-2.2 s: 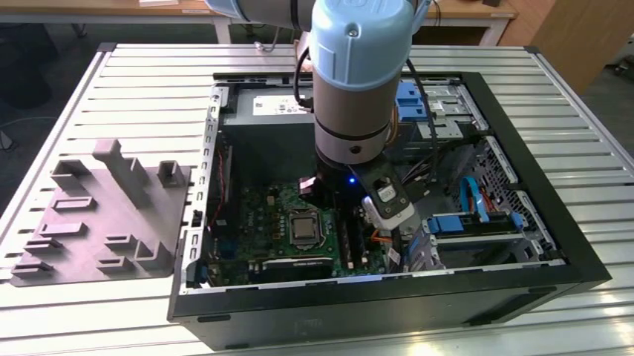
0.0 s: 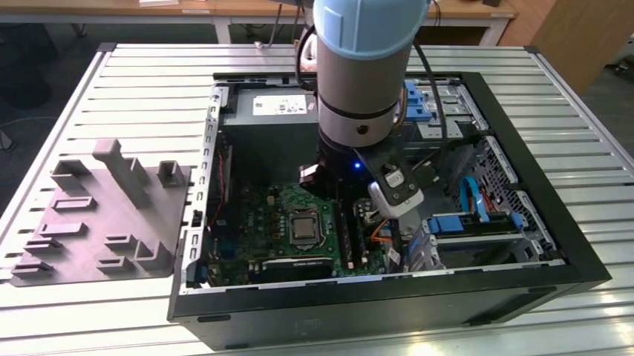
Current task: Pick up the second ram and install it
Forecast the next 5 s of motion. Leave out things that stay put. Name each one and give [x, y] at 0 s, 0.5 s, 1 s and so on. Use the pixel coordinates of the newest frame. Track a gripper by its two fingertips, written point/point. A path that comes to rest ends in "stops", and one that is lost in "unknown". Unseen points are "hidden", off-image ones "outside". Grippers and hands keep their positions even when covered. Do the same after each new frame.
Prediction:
gripper: [351, 212]/[345, 212] [353, 212]/[347, 212] [353, 211]/[347, 212] [353, 211]/[347, 211] [353, 211]/[347, 211] [350, 211]/[350, 211] [351, 211]/[350, 211] [349, 206]/[349, 207] [348, 201]/[347, 201] [346, 195]/[345, 195] [345, 196]/[345, 196]

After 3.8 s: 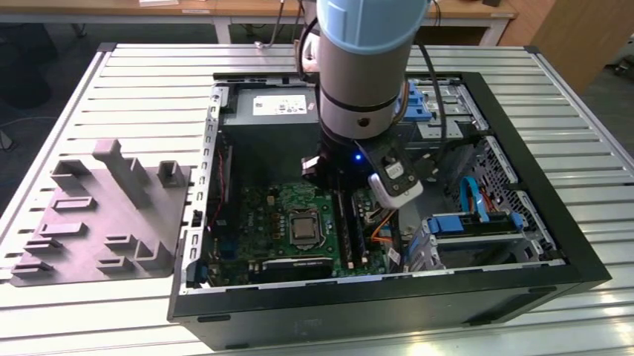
gripper: [348, 203]/[348, 203] [346, 197]/[346, 197] [346, 195]/[345, 195] stops

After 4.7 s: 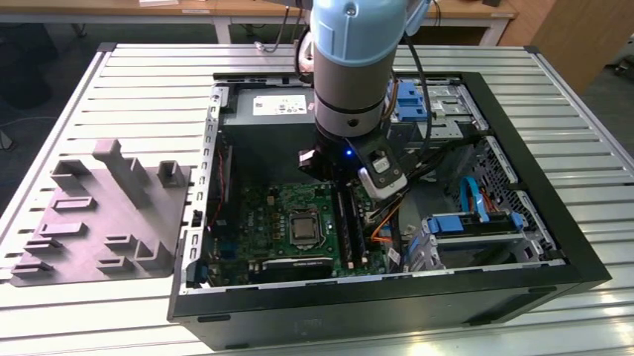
gripper: [342, 192]/[342, 192] [342, 192]/[342, 192] [342, 191]/[342, 191] [343, 189]/[342, 189] [343, 190]/[342, 190] [344, 196]/[344, 197] [345, 204]/[345, 204] [346, 213]/[346, 213] [348, 222]/[347, 222] [349, 228]/[348, 228] [349, 229]/[349, 229]

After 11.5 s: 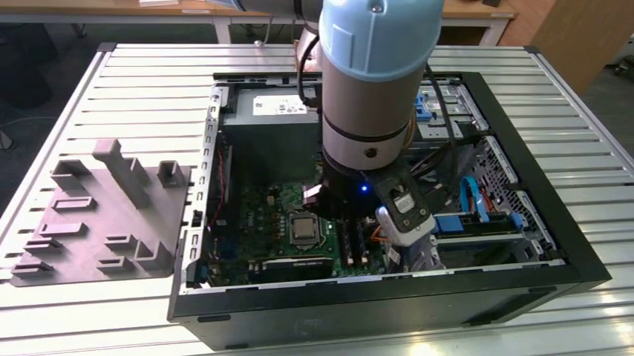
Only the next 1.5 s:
gripper: [352, 231]/[352, 231] [352, 230]/[352, 230] [351, 223]/[350, 223] [349, 215]/[349, 215]

